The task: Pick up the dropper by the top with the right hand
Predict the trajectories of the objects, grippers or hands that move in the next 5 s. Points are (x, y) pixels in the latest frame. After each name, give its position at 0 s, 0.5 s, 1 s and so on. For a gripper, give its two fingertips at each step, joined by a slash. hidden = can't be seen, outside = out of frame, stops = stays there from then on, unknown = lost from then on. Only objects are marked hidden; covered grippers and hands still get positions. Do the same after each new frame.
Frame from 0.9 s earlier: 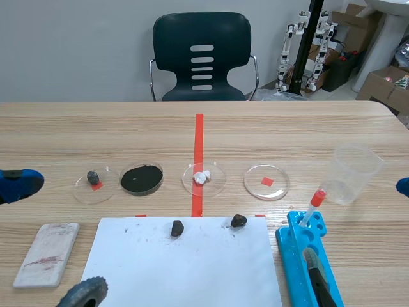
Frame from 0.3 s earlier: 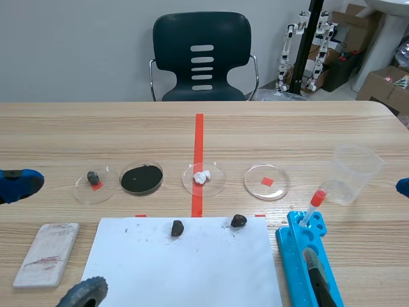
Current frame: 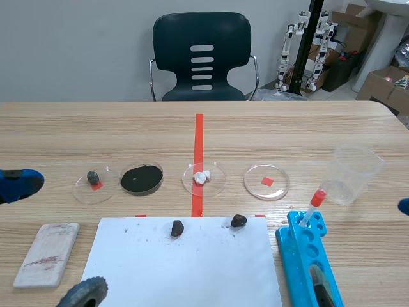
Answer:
clear dropper with red-taped bulb: (310, 210) (310, 210) (310, 210) (310, 210) (310, 210) (310, 210) (311, 210) (316, 208) stops
right gripper: (314, 268)/(400, 205) (323, 269)/(400, 220) (306, 222)/(375, 174) (299, 216)/(363, 170) (294, 216)/(355, 172) (293, 210)/(355, 168) (304, 205)/(345, 175) (310, 200)/(340, 178) (313, 198)/(336, 181) (317, 196)/(334, 185) (321, 194)/(330, 188)

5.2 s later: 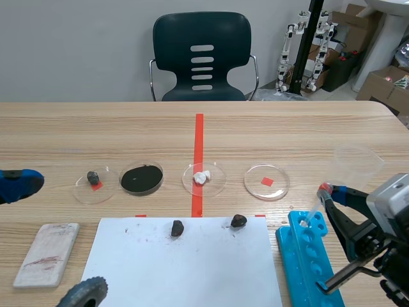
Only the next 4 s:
clear dropper with red-taped bulb: (316, 206) (315, 198) (313, 190) (316, 184) (324, 179) (333, 175) (336, 173) stops
right gripper: (322, 193)/(328, 189) (321, 185)/(329, 181) (320, 177)/(330, 173) (323, 170)/(335, 167) (333, 165)/(346, 161) (342, 160)/(357, 156) (346, 157)/(362, 153) stops

